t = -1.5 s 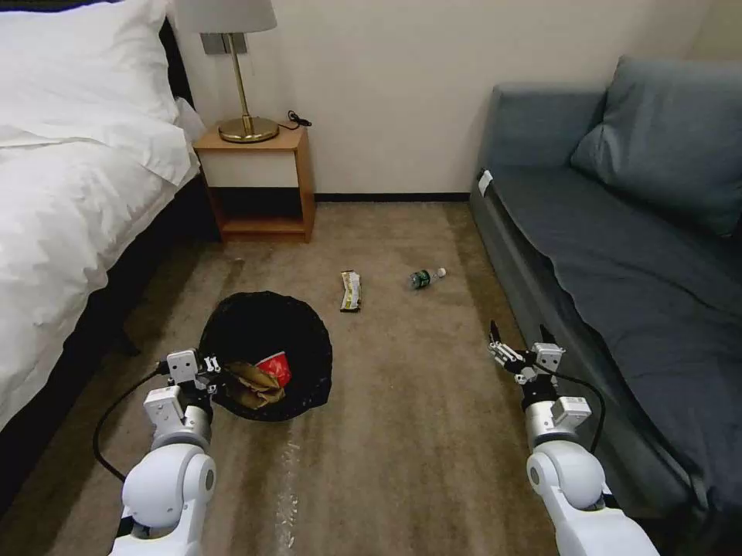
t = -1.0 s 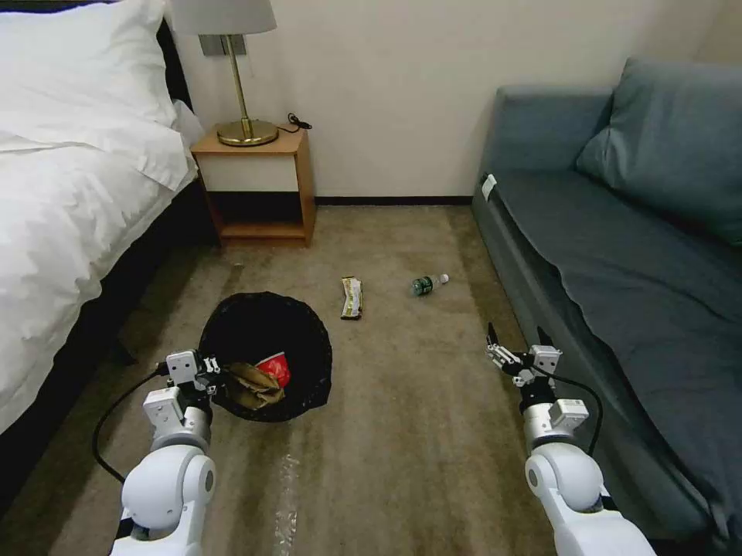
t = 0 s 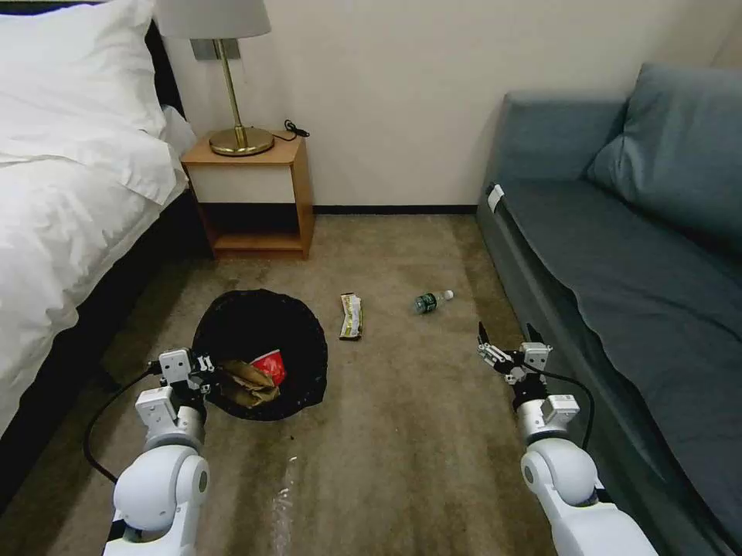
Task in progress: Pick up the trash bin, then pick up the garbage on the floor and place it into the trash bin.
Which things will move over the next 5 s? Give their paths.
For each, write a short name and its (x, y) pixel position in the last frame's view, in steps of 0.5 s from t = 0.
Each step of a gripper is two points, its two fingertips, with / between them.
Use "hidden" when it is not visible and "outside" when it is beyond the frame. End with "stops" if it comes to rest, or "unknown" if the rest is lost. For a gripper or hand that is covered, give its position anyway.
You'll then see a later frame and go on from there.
trash bin with black liner: (260, 354) (257, 354) (254, 354) (251, 354) (247, 354) stops
plastic bottle with green label: (431, 301) (433, 312) (435, 323) (437, 333) (439, 344) (442, 358) (443, 368) stops
yellow and white snack wrapper: (351, 316) (350, 327) (349, 338) (349, 350) (348, 364) (349, 379) (347, 389) stops
robot's left gripper: (201, 346)/(202, 346) (200, 346)/(202, 346) (194, 348)/(196, 347) (191, 348)/(192, 348) (187, 347)/(189, 347) (181, 348)/(183, 347) (182, 348)/(184, 348) (177, 351)/(179, 350) (180, 348)/(182, 348) stops
robot's right gripper: (528, 326)/(481, 325) (524, 330)/(477, 330) (522, 329)/(476, 329) (520, 330)/(474, 330) (517, 332)/(471, 332) (510, 332)/(465, 333) (510, 333)/(465, 334) (503, 331)/(458, 332) (465, 311)/(425, 313) (454, 304)/(414, 305) (438, 299)/(402, 291)

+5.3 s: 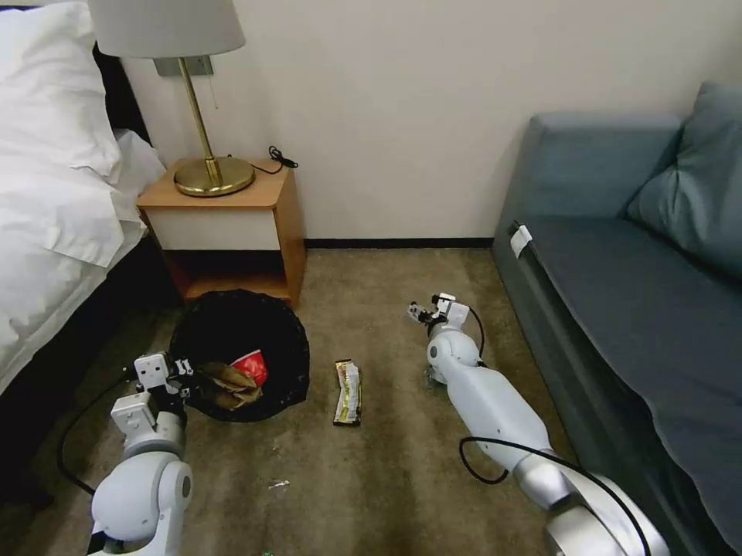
trash bin with black liner: (240, 356) (249, 358) (253, 361) (261, 366) (269, 367) (268, 367) (262, 368) stops
plastic bottle with green label: (443, 371) (443, 371) (443, 371) (443, 371) (443, 371) (443, 371) (443, 371) (443, 371) (446, 373) (448, 364) (435, 318)
robot's left gripper: (178, 349)/(180, 349) (188, 351)/(190, 350) (195, 355)/(197, 355) (201, 358)/(203, 357) (209, 359)/(211, 359) (210, 360)/(212, 360) (201, 360)/(203, 360) stops
robot's right gripper: (447, 313)/(414, 303) (452, 338)/(420, 321) (459, 359)/(428, 340) (477, 371)/(448, 348) (465, 373)/(440, 346) (455, 383)/(430, 357) (455, 388)/(430, 363) (453, 388)/(430, 363) (448, 384)/(436, 371) (446, 381)/(441, 376) (437, 319)/(432, 317)

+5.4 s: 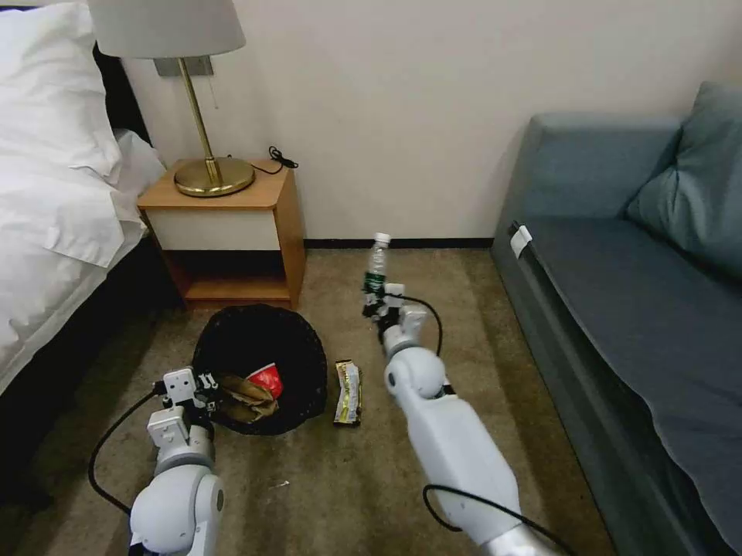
trash bin with black liner: (260, 370) (259, 367) (261, 369) (264, 370) (263, 369) (260, 368) (252, 368) (245, 366) (238, 363) (231, 360) (230, 362)
plastic bottle with green label: (376, 273) (327, 273) (299, 294) (276, 317) (266, 344) (264, 370) (264, 378) (260, 377) (254, 373) (248, 370) (248, 372)
robot's left gripper: (199, 364)/(201, 363) (198, 363)/(200, 363) (201, 365)/(203, 365) (204, 363)/(206, 363) (204, 363)/(206, 363) (202, 363)/(204, 363) (195, 365)/(197, 365) (171, 363)/(173, 362) stops
robot's right gripper: (376, 286)/(369, 285) (327, 286)/(320, 287) (299, 305)/(291, 307) (281, 328)/(272, 331) (271, 337)/(252, 344) (285, 334)/(238, 354) (317, 293)/(269, 306) (365, 289)/(325, 288) (366, 325)/(330, 325) (362, 346)/(327, 346) (366, 366)/(332, 369)

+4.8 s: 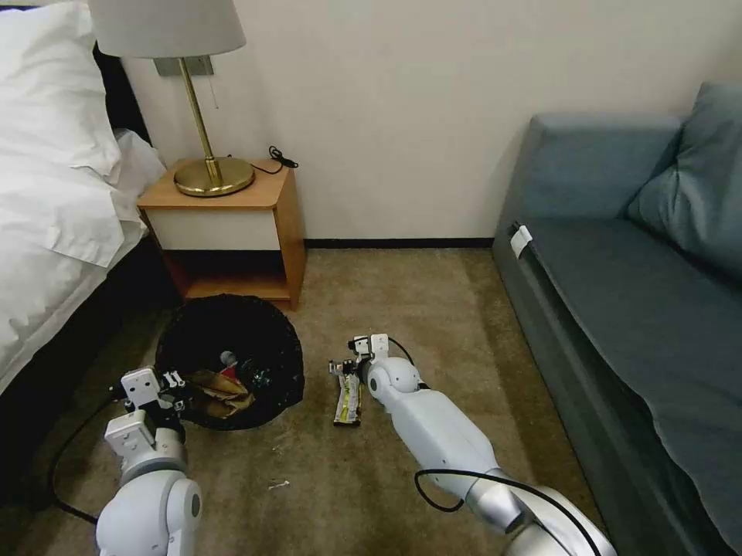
yellow and white snack wrapper: (347, 393) (347, 393) (347, 393) (347, 393) (347, 393) (347, 393) (347, 393) (350, 393) (352, 383) (350, 331) (339, 268)
robot's right gripper: (366, 361)/(331, 363) (361, 375)/(327, 378) (360, 388)/(326, 392) (367, 398)/(334, 404) (375, 403)/(343, 410) (374, 407)/(342, 414) (364, 408)/(345, 414) (357, 415)/(354, 415) (357, 412)/(357, 412) (360, 349)/(359, 349) (353, 300)/(353, 300)

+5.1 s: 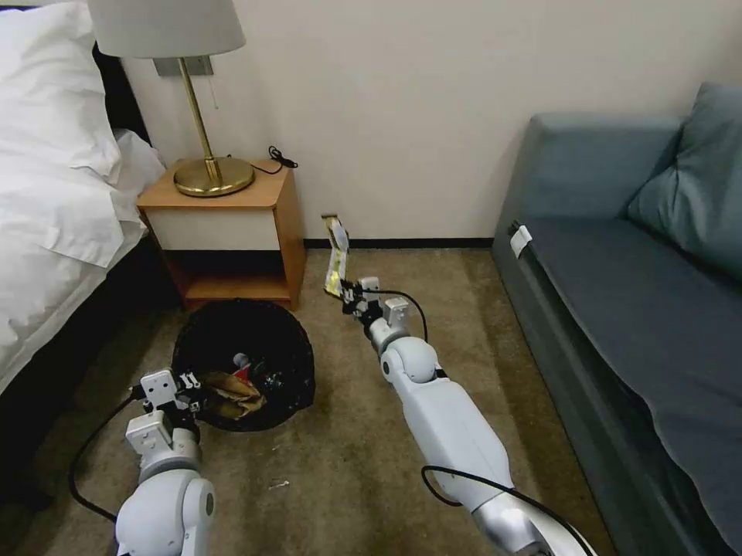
trash bin with black liner: (243, 365) (243, 365) (244, 364) (245, 363) (245, 363) (246, 363) (249, 359) (257, 353) (262, 351) (254, 351) (250, 351)
plastic bottle with green label: (260, 374) (260, 375) (261, 373) (261, 372) (261, 372) (262, 372) (268, 367) (278, 361) (282, 353) (271, 350) (264, 344)
yellow and white snack wrapper: (336, 255) (292, 252) (256, 281) (240, 319) (237, 362) (237, 372) (243, 368) (255, 364) (262, 360) (252, 357) (239, 352)
robot's left gripper: (179, 363)/(181, 362) (179, 363)/(181, 363) (182, 362)/(184, 361) (182, 361)/(184, 361) (182, 362)/(184, 361) (182, 363)/(184, 362) (187, 360)/(189, 359) (200, 359)/(201, 358) (213, 361)/(214, 360) (209, 364)/(214, 359) (194, 361)/(219, 340)
robot's right gripper: (345, 288)/(345, 288) (300, 275)/(300, 275) (274, 310)/(274, 310) (260, 343)/(260, 343) (264, 349)/(245, 364) (303, 286)/(261, 309) (440, 274)/(397, 280) (485, 309)/(441, 310) (495, 328)/(449, 327) (492, 337)/(446, 338) (488, 343)/(443, 345)

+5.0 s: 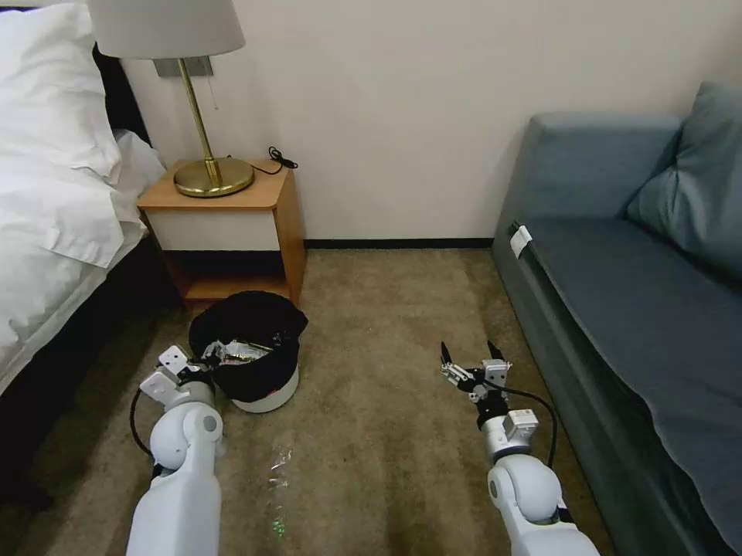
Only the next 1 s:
robot's left gripper: (194, 361)/(219, 340) (171, 337)/(220, 318) (187, 332)/(238, 325)
robot's right gripper: (488, 343)/(443, 345) (491, 338)/(446, 340) (509, 328)/(462, 328)

